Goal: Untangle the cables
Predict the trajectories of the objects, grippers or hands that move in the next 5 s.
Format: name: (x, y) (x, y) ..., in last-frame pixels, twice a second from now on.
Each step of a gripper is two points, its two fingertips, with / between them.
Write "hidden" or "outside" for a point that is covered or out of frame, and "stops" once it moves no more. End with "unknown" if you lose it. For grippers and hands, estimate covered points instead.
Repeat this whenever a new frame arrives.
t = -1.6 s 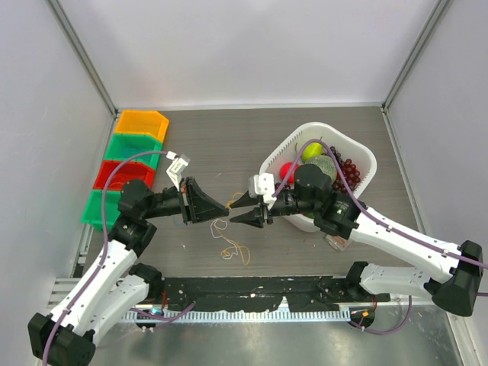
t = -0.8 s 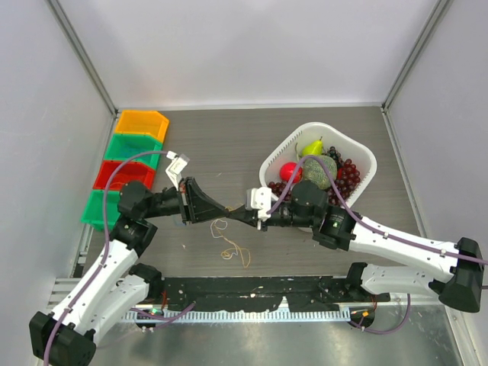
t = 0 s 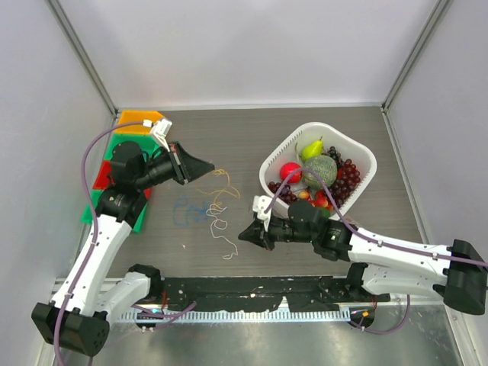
yellow cable: (221, 189) (218, 193) (216, 202) (217, 206) (216, 208) (216, 211) (217, 208) (216, 211) (217, 210) (218, 211) (223, 219)
robot's left gripper: (213, 166)/(214, 166) (212, 172)/(212, 172) (212, 174)/(212, 174) (212, 175)/(212, 175) (213, 176)/(213, 176) (213, 176)/(213, 176) (213, 176)/(213, 176) (213, 176)/(213, 176) (214, 175)/(214, 175) stops
robot's right gripper: (239, 235)/(239, 234) (226, 178)/(236, 170) (219, 175)/(225, 171) (216, 184)/(221, 180) (223, 187)/(228, 182) (223, 186)/(227, 183) (214, 184)/(216, 181) (213, 186)/(215, 183) (210, 187)/(212, 184) (210, 182)/(211, 182) (210, 192)/(210, 192)

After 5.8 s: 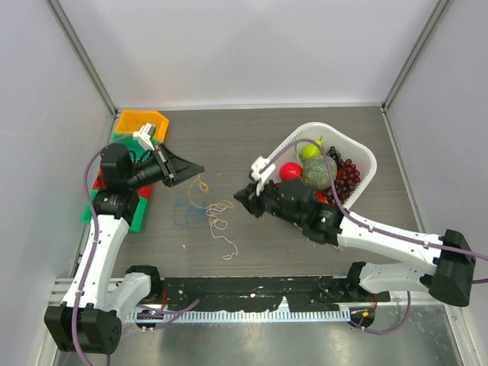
robot's left gripper: (203, 167)/(203, 167) (203, 169)/(203, 169) (203, 169)/(203, 169) (203, 168)/(203, 168) (197, 166)/(197, 166) (194, 162)/(194, 162) stops
robot's right gripper: (234, 197)/(236, 194) (210, 189)/(217, 184) (206, 187)/(212, 181) (198, 193)/(204, 187) (233, 218)/(241, 209) (224, 201)/(232, 196) (200, 183)/(203, 183) (197, 184)/(202, 184) (197, 186)/(202, 186) (196, 185)/(200, 185) (193, 188)/(197, 188)

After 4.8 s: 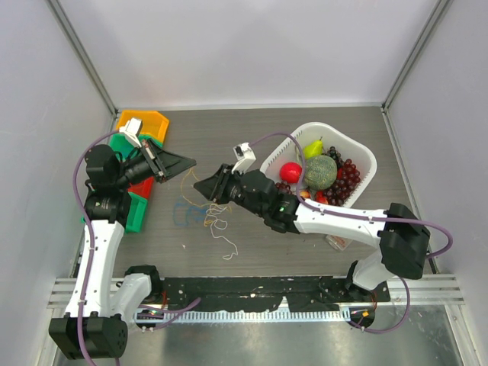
yellow cable: (203, 198) (201, 197) (200, 198) (200, 199) (203, 198) (207, 198) (209, 201) (209, 210) (215, 221) (218, 228) (219, 226)
robot's left gripper: (194, 161)/(194, 161) (195, 161)/(195, 161) (195, 161)/(195, 161) (195, 162)/(195, 162) (195, 163)/(195, 163) (196, 161)/(196, 161) (196, 171)/(196, 171) (183, 178)/(194, 177) (220, 196)/(229, 197) (227, 202)/(227, 202) (225, 200)/(225, 200)
robot's right gripper: (195, 185)/(199, 185) (191, 187)/(196, 186) (189, 186)/(194, 184) (194, 176)/(194, 176) (207, 179)/(219, 172) (196, 189)/(207, 181) (211, 175)/(211, 175) (223, 199)/(223, 199) (229, 204)/(229, 204) (228, 202)/(229, 197) (238, 181)/(245, 176)

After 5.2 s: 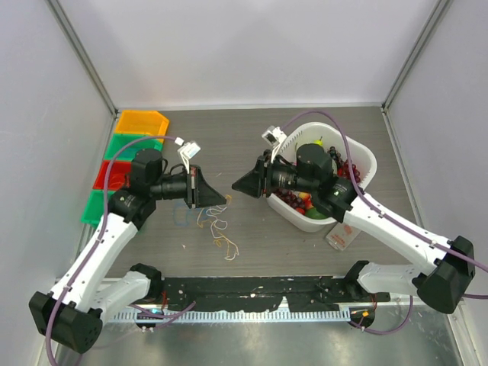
robot's right gripper: (233, 186)/(236, 182) (231, 197)/(232, 192) (231, 199)/(231, 196) (228, 194)/(228, 194) (226, 179)/(226, 179) (239, 159)/(232, 164) (237, 186)/(237, 179) (237, 195)/(237, 189) (235, 193)/(236, 191) (232, 191)/(231, 189) (233, 197)/(233, 192)

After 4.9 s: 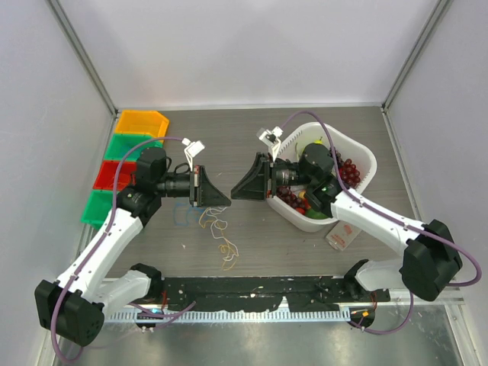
yellow cable: (220, 233) (221, 235) (220, 234) (220, 233) (220, 233) (218, 238) (216, 248) (214, 259) (208, 282) (204, 283) (204, 272)
robot's left gripper: (231, 202)/(231, 202) (231, 203)/(231, 203) (231, 204)/(231, 204) (231, 201)/(231, 201) (231, 202)/(231, 202) (229, 207)/(229, 207) (224, 202)/(224, 202) (215, 185)/(215, 185) (207, 186)/(210, 185) (181, 200)/(193, 194) (191, 206)/(202, 202)
robot's right gripper: (231, 195)/(231, 191) (233, 199)/(232, 195) (229, 208)/(227, 202) (228, 200)/(229, 196) (229, 201)/(231, 197) (223, 208)/(222, 205) (216, 214)/(217, 209) (231, 263)/(229, 252) (229, 213)/(234, 205) (214, 292)/(219, 281) (207, 272)/(207, 272)

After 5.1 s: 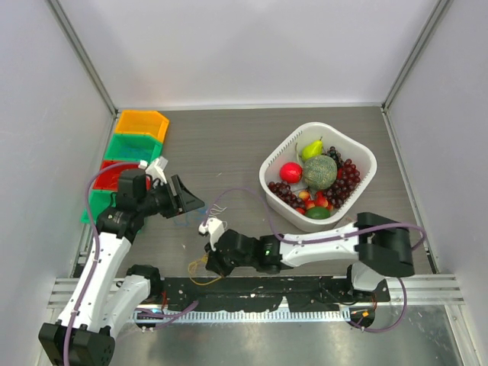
yellow cable: (204, 271) (221, 236) (223, 224) (223, 224) (224, 218) (234, 173) (225, 166) (216, 169) (213, 169) (194, 174) (164, 177)
robot's left gripper: (192, 206)/(203, 202) (196, 197)/(207, 196) (201, 194)/(212, 193) (204, 190)/(213, 190) (204, 190)/(214, 191) (178, 189)/(194, 186) (187, 180)/(208, 184) (217, 172)/(234, 184) (209, 163)/(226, 179) (229, 171)/(229, 172) (186, 134)/(187, 134)
robot's right gripper: (208, 265)/(208, 265) (226, 220)/(226, 220) (226, 200)/(226, 200) (226, 199)/(226, 199) (221, 200)/(221, 200) (235, 167)/(235, 167) (226, 152)/(226, 152) (218, 150)/(218, 150) (217, 149)/(217, 149) (216, 147)/(216, 147) (256, 145)/(276, 148)

